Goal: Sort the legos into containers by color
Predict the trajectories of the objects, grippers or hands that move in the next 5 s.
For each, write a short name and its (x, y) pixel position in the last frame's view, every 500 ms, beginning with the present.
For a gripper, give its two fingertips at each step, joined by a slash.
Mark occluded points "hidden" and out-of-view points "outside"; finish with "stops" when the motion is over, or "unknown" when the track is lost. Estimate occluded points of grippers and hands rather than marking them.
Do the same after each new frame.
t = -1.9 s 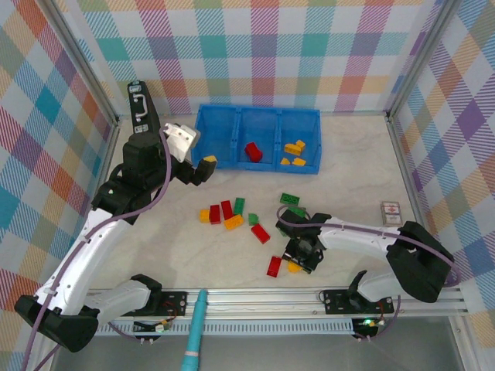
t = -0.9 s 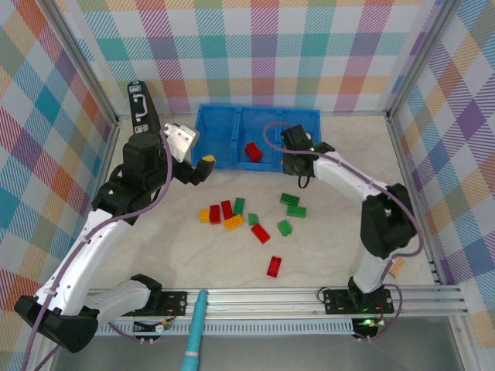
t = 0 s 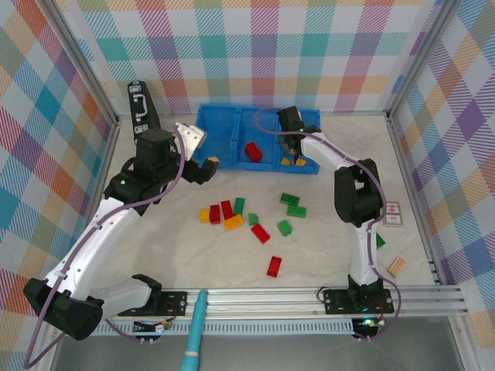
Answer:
red lego brick: (261, 233) (261, 233) (261, 233) hidden hidden hidden hidden (248, 149) (256, 129) (258, 130) (257, 138)
small green lego: (253, 220) (253, 220) (253, 220) hidden hidden hidden (251, 206) stops
robot's left gripper: (186, 140)/(213, 158) (183, 139)/(211, 157) (178, 137)/(207, 156) stops
robot's right gripper: (289, 142)/(299, 140) (287, 143)/(306, 139) (263, 209)/(281, 199) (251, 241)/(269, 232) (251, 242)/(267, 233) (252, 242)/(263, 234) (257, 231)/(265, 227) (247, 172)/(255, 168) (254, 140)/(262, 137) (256, 128)/(264, 124) (255, 129)/(265, 123)

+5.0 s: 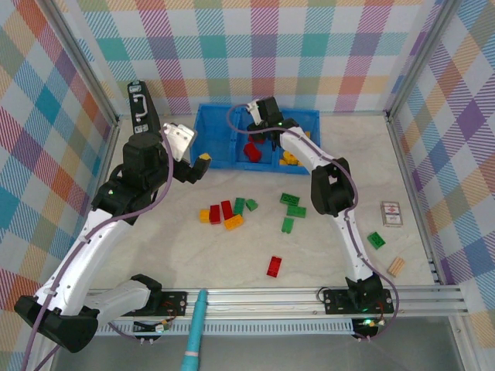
robot's left gripper: (174, 136)/(204, 154) (170, 135)/(201, 153) (160, 134)/(193, 153) (148, 137)/(184, 157) (148, 138)/(184, 159) (147, 138)/(183, 159) (149, 136)/(185, 156) (153, 134)/(188, 153) (172, 134)/(203, 154) (181, 137)/(209, 158) (184, 138)/(212, 160)
robot's right gripper: (255, 129)/(265, 123) (267, 132)/(287, 127) (275, 232)/(302, 235) (266, 254)/(294, 260) (265, 259)/(288, 267) (272, 266)/(281, 268) (259, 210)/(268, 210) (256, 154)/(263, 151) (258, 144)/(266, 140) (253, 144)/(265, 137) (249, 168)/(274, 159)

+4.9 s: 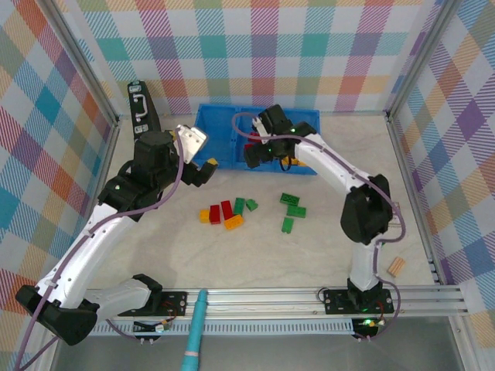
long yellow lego brick: (234, 222) (234, 222) hidden hidden hidden hidden hidden hidden hidden hidden (304, 152)
robot's left gripper: (184, 138)/(212, 159) (177, 138)/(207, 160) (174, 143)/(204, 165) (175, 143)/(205, 165) (177, 143)/(206, 164) (176, 142)/(205, 162) (175, 142)/(204, 161) (175, 143)/(204, 160) (178, 143)/(206, 159) (181, 145)/(208, 160) (182, 145)/(209, 161)
robot's right gripper: (251, 160)/(275, 150) (229, 217)/(254, 207) (225, 233)/(248, 220) (225, 232)/(247, 220) (231, 229)/(245, 220) (240, 221)/(254, 213) (267, 182)/(282, 177) (295, 150)/(311, 147) (294, 142)/(308, 140) (289, 135)/(304, 133) (288, 136)/(308, 133)

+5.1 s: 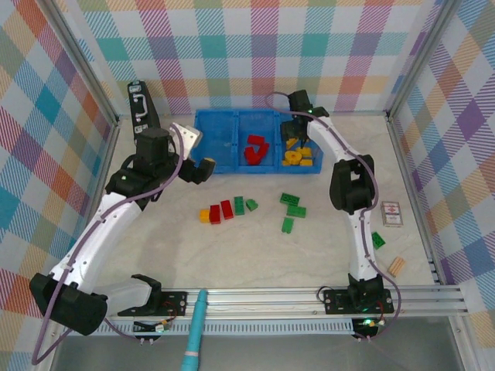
red lego brick: (227, 209) (227, 209) (227, 209) (227, 209) (227, 209) (227, 209) (227, 209) (232, 208) (237, 206) stops
red lego brick: (215, 214) (215, 214) (215, 214) (215, 214) (216, 214) (217, 213) (218, 213) (222, 211) (227, 209) stops
robot's left gripper: (182, 145)/(209, 160) (171, 140)/(200, 156) (154, 137)/(188, 153) (145, 138)/(181, 153) (145, 138)/(181, 152) (145, 137)/(181, 152) (146, 137)/(182, 151) (148, 137)/(183, 151) (151, 136)/(185, 150) (156, 135)/(190, 148) (158, 135)/(191, 148)
robot's right gripper: (288, 135)/(308, 132) (248, 141)/(271, 133) (211, 184)/(232, 180) (202, 213)/(220, 212) (196, 216)/(213, 214) (196, 216)/(209, 214) (199, 216)/(208, 214) (212, 210)/(219, 208) (253, 173)/(261, 172) (298, 142)/(306, 142) (296, 138)/(304, 139)

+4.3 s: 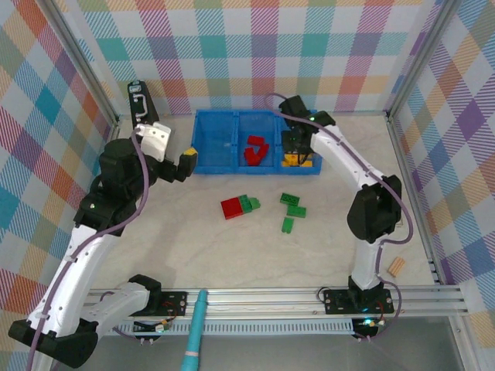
robot's left gripper: (157, 135)/(190, 149) (156, 134)/(190, 148) (158, 134)/(191, 148) (152, 135)/(186, 149) (146, 134)/(182, 148) (144, 135)/(181, 150) (147, 136)/(183, 151) (153, 138)/(187, 154) stops
robot's right gripper: (291, 148)/(299, 148) (298, 139)/(305, 140) (294, 139)/(304, 140) (293, 145)/(306, 147) (244, 176)/(257, 173) (219, 198)/(229, 183) (231, 219)/(226, 193) (236, 211)/(226, 188) (238, 215)/(230, 192) (239, 217)/(231, 195) (240, 219)/(235, 204)

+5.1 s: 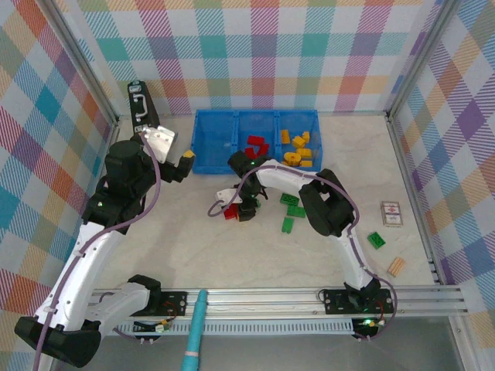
red lego brick: (236, 207) (235, 203) (244, 167) (247, 152) (244, 151) (244, 150) hidden hidden (244, 150) hidden hidden
robot's left gripper: (154, 136)/(187, 151) (155, 136)/(188, 151) (156, 136)/(188, 151) (157, 136)/(189, 151) (158, 136)/(190, 151) (155, 136)/(188, 151) (149, 136)/(183, 151) (139, 133)/(176, 147) (134, 134)/(171, 147) stops
robot's right gripper: (240, 218)/(235, 204) (239, 212)/(234, 198) (246, 178)/(244, 163) (253, 156)/(253, 141) (252, 155)/(251, 136) (251, 150)/(251, 128) (222, 167)/(229, 148) (213, 198)/(228, 191) (219, 208)/(234, 204) (225, 213)/(234, 210) (231, 191)/(239, 188)

